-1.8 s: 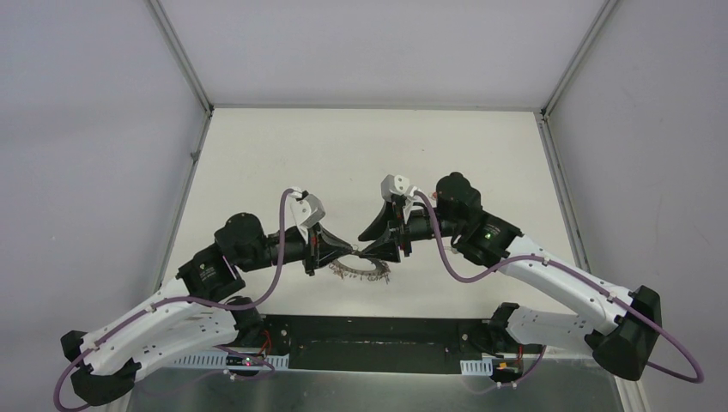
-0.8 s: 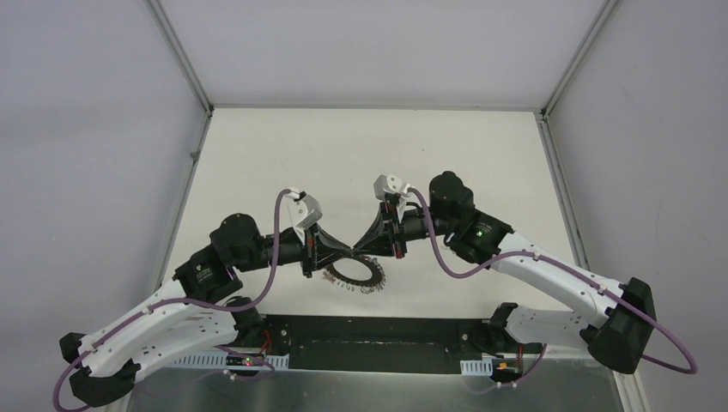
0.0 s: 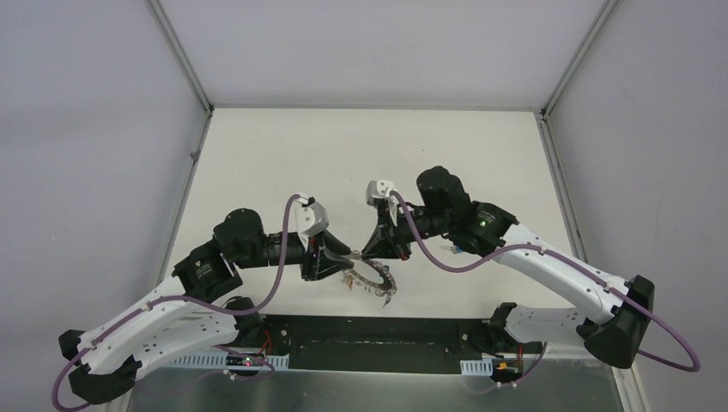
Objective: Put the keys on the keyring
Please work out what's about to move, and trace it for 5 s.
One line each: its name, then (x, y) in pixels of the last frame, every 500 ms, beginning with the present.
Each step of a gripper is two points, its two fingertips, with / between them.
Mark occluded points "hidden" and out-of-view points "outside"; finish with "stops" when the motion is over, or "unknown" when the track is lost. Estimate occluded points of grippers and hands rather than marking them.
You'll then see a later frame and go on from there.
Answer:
large metal keyring with small rings and tags: (367, 274) (373, 278) (373, 282) (369, 282) (361, 276) (349, 271) (346, 271) (348, 268) (351, 263) hidden hidden
robot's left gripper: (351, 252)/(354, 262) (355, 261)/(357, 272) (358, 262)/(360, 272) (362, 266)/(362, 266) (353, 255)/(353, 255) (347, 250)/(347, 250) stops

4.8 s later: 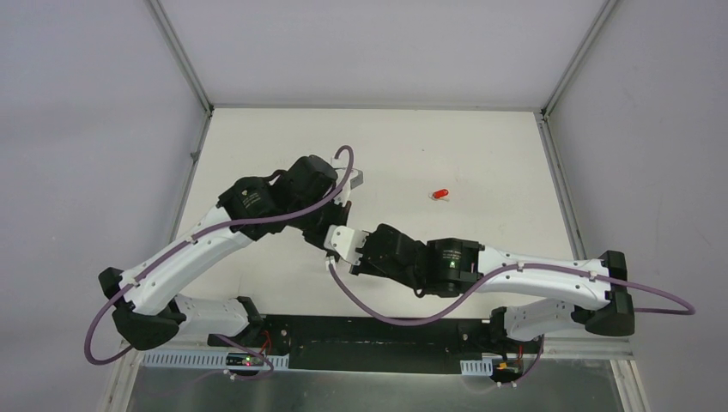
large metal keyring with small rings and tags: hidden hidden (344, 257) (345, 258) (357, 264) (359, 260) (356, 257) (354, 258) (352, 261) (352, 266) (354, 273)
robot's left gripper: (346, 252)/(346, 252) (342, 251)/(342, 251) (339, 251)/(339, 251) (340, 246)/(340, 246) (338, 243)/(338, 243) (331, 247)/(344, 254) (351, 246)/(361, 247) (360, 235)/(361, 235) (354, 237)/(354, 237) (354, 246)/(354, 246) (352, 256)/(352, 256)

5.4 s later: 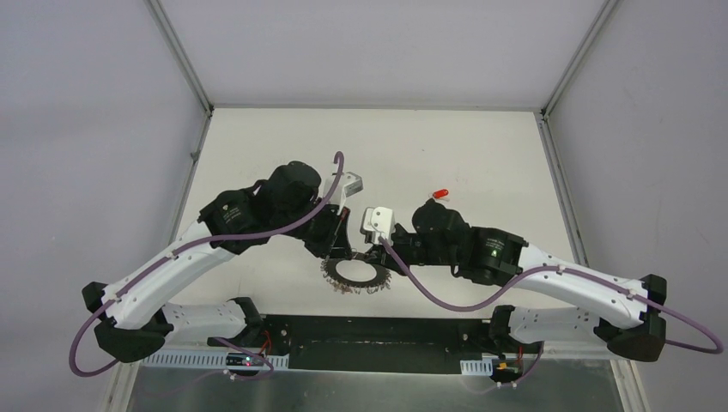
large metal keyring with small rings and tags: (356, 271) (354, 265) (352, 258) (348, 254) (345, 249) (345, 250) (350, 256) (350, 261) (353, 262) (356, 269) (348, 277)
robot's left gripper: (351, 254)/(351, 254) (345, 243)/(345, 243) (342, 239)/(342, 239) (339, 236)/(339, 236) (334, 231)/(334, 231) (343, 237)/(343, 237) (348, 241)/(348, 241) (347, 242)/(347, 242) (347, 243)/(347, 244) (343, 238)/(346, 248) (353, 248)/(355, 254)
robot's right gripper: (365, 257)/(365, 257) (361, 247)/(361, 247) (359, 246)/(359, 246) (355, 244)/(355, 244) (356, 263)/(371, 234) (362, 237)/(367, 222) (353, 242)/(353, 232) (347, 242)/(347, 241) (349, 244)/(349, 244) (356, 251)/(356, 251) (356, 252)/(356, 252)

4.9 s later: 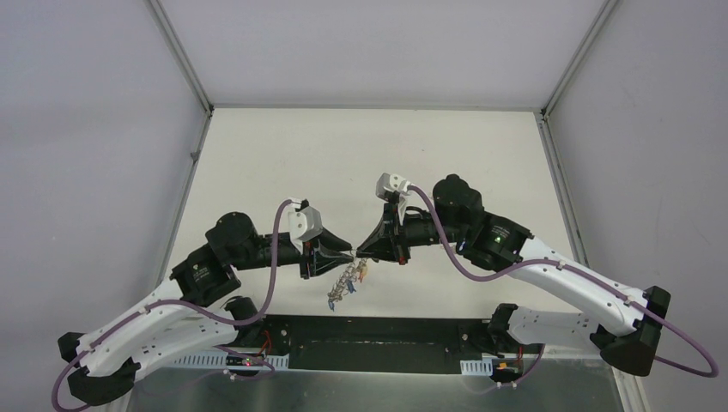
key with blue tag: hidden hidden (461, 248) (461, 248) (461, 248) (461, 248) (460, 249) (458, 248) (457, 248) (455, 247) (446, 240)
robot's right gripper: (356, 252)/(356, 252) (356, 253)/(356, 253) (354, 248)/(365, 219) (402, 200)/(431, 199) (437, 222)/(465, 231) (450, 239)/(467, 244) (456, 243)/(459, 244) (452, 238)/(465, 242) (455, 247)/(461, 249) (457, 250)/(457, 250) (452, 228)/(452, 228)

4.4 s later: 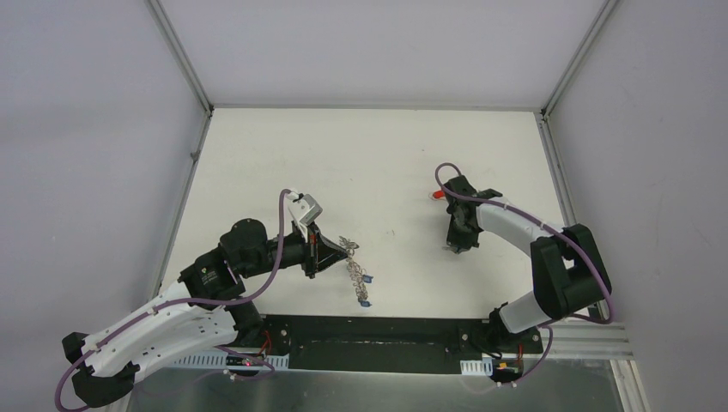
key with blue tag: (456, 248) (447, 241) (437, 234) (428, 227) (395, 244) (374, 259) (366, 265) stops
robot's right gripper: (457, 250)/(457, 250) (454, 232)/(454, 232) (455, 213)/(455, 213) (431, 220)/(431, 220) (397, 233)/(397, 233) (374, 254)/(374, 254) (366, 264)/(366, 264) (363, 258)/(363, 258) stops

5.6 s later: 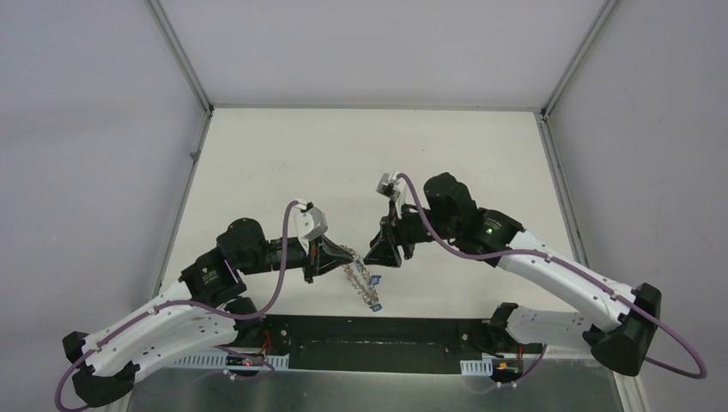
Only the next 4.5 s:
large metal keyring with small rings and tags: (359, 275) (359, 277) (359, 278) (359, 278) (363, 280) (367, 284) (375, 287) (375, 288) (372, 285) (367, 275)
key with blue tag: (364, 269) (365, 271) (365, 273) (366, 273) (369, 275) (374, 278) (382, 283) (381, 284) (379, 277) (376, 268)
robot's left gripper: (353, 257)/(353, 257) (353, 258)/(353, 258) (358, 259)/(358, 259) (359, 258)/(359, 258) (356, 255)/(357, 260) (358, 260)/(360, 270) (371, 260)/(371, 267) (373, 261)/(374, 267) (375, 267)/(375, 267) (366, 256)/(366, 256)
robot's right gripper: (363, 259)/(369, 247) (376, 256)/(384, 227) (369, 266)/(368, 254) (362, 264)/(362, 261) (364, 262)/(364, 262) (372, 264)/(372, 264) (379, 272)/(379, 272) (377, 271)/(377, 271) (377, 270)/(377, 270) (383, 266)/(389, 241)

